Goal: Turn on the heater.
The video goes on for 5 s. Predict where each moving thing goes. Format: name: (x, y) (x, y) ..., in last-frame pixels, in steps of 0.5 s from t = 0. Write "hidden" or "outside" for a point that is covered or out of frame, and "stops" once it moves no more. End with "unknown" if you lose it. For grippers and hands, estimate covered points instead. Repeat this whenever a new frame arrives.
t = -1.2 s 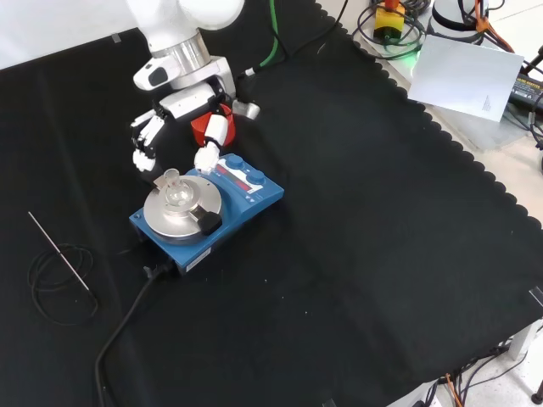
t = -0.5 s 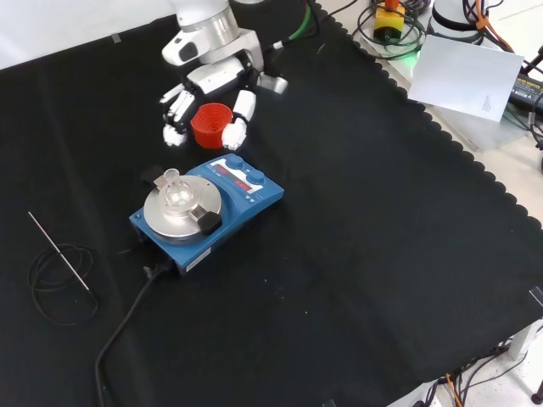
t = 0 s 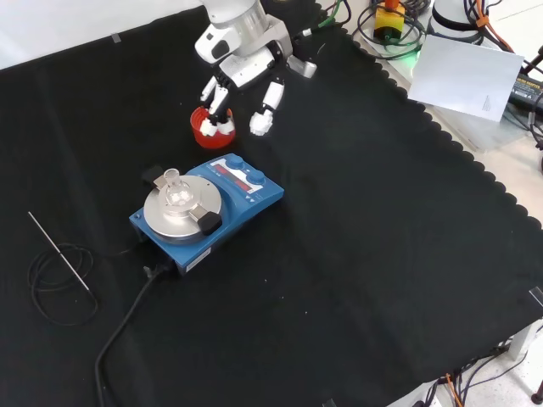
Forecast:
robot's hand: (242, 133) (266, 128) (276, 125) (283, 116) (293, 117) (296, 123) (298, 126) stops

